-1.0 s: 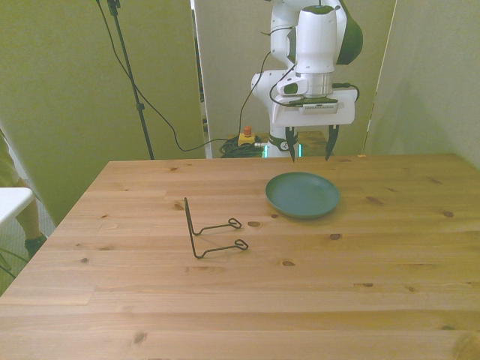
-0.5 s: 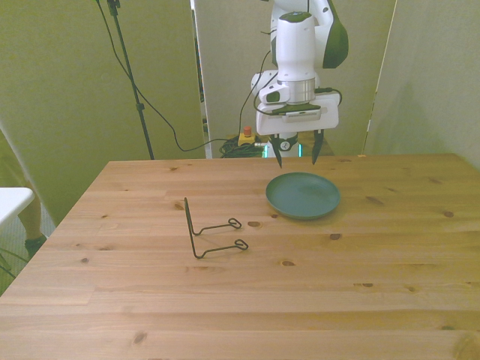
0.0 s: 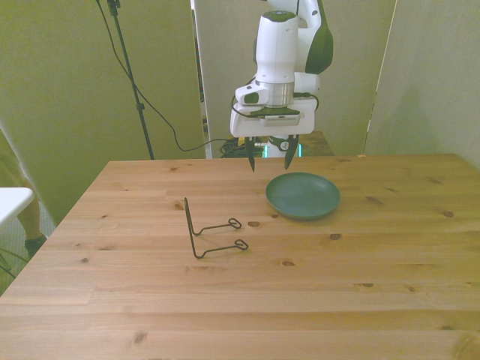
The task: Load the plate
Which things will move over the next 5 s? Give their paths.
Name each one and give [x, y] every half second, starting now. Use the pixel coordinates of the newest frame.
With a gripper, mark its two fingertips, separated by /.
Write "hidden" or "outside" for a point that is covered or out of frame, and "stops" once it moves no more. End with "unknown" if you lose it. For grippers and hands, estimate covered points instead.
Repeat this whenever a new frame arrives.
green plate: [302, 196] [302, 196] [302, 196] [302, 196] [305, 195] [307, 194] [300, 191] [284, 181] [239, 164] [216, 166] [213, 182]
robot gripper: [253, 173]/[286, 169] [233, 187]/[266, 182] [245, 202]/[276, 190] [268, 209]/[296, 193] [273, 208]/[295, 196] [275, 206]/[286, 200] [269, 201]/[271, 198] [249, 177]/[251, 174] [204, 146]/[207, 142] [183, 139]/[187, 136] [183, 150]/[187, 147]

